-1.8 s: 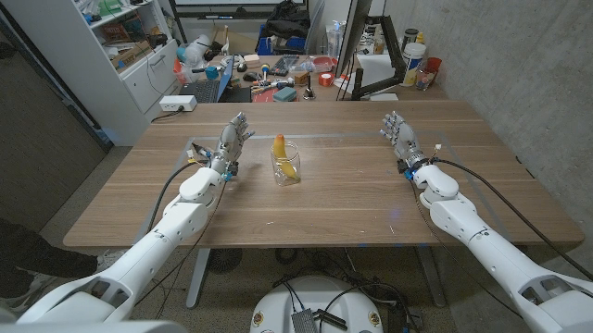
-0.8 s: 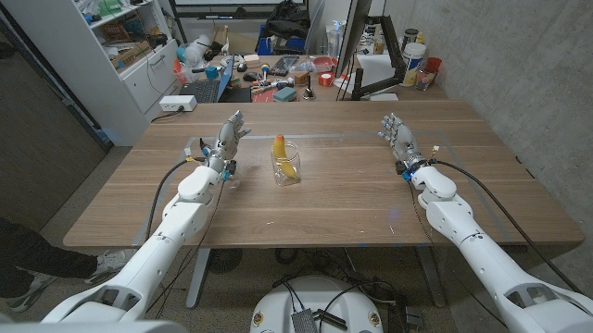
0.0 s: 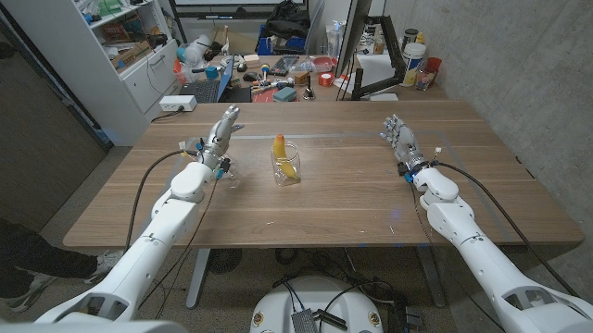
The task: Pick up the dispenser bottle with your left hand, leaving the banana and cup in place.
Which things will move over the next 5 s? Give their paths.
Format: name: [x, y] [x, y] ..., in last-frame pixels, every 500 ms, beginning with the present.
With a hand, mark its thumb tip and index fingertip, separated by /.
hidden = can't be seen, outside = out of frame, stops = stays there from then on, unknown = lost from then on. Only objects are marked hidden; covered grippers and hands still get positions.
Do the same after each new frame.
left robot hand: [244, 126]/[234, 105] [242, 118]/[232, 103] [242, 113]/[231, 101] [246, 118]/[231, 99] [246, 121]/[229, 96] [245, 126]/[230, 96] [242, 132]/[231, 97] [235, 138]/[234, 102] [224, 141]/[233, 108] [216, 141]/[228, 111] [212, 141]/[226, 111]

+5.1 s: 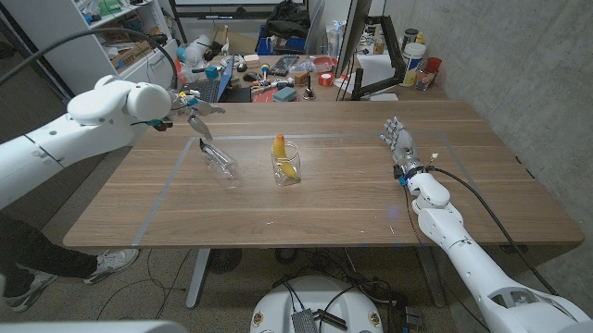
left robot hand: [211, 141]/[225, 111] [214, 143]/[228, 114] [216, 147]/[230, 119] [214, 153]/[229, 126] [211, 155]/[227, 130] [209, 156]/[226, 134] [213, 158]/[229, 137] [216, 161]/[231, 139] [218, 163]/[234, 141] [219, 165]/[235, 144] [219, 167]/[236, 149]

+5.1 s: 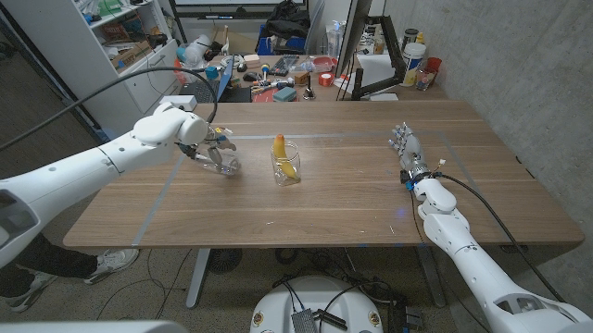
clear dispenser bottle: [217, 161] [216, 160] [216, 160] [213, 162] [210, 164] [209, 163] [209, 160] [209, 156] [209, 152] [209, 148] [209, 145]
left robot hand: [219, 167]/[236, 150] [219, 169]/[238, 154] [220, 170]/[239, 157] [218, 171]/[236, 160] [217, 172]/[234, 163] [216, 170]/[233, 163] [215, 168]/[233, 160] [216, 164]/[234, 155] [217, 160]/[236, 150] [218, 156]/[237, 145] [217, 153]/[236, 140]

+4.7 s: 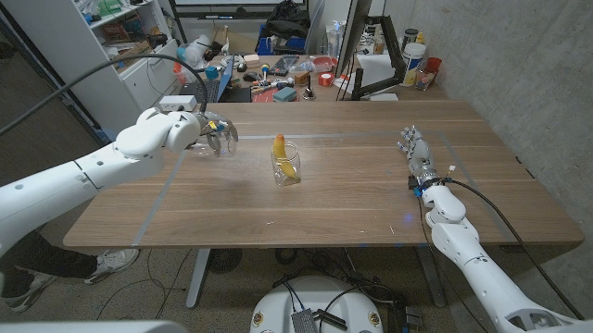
clear dispenser bottle: [209, 146] [209, 144] [208, 141] [209, 136] [210, 130] [210, 123] [210, 118] [211, 114] [212, 109] [213, 105] [213, 102]
left robot hand: [218, 154]/[237, 142] [217, 152]/[235, 139] [217, 150]/[234, 134] [218, 146]/[235, 127] [219, 140]/[235, 120] [220, 135]/[235, 113] [221, 131]/[235, 107] [222, 127]/[235, 102] [223, 122]/[234, 96] [224, 117]/[232, 89] [225, 113]/[231, 84]

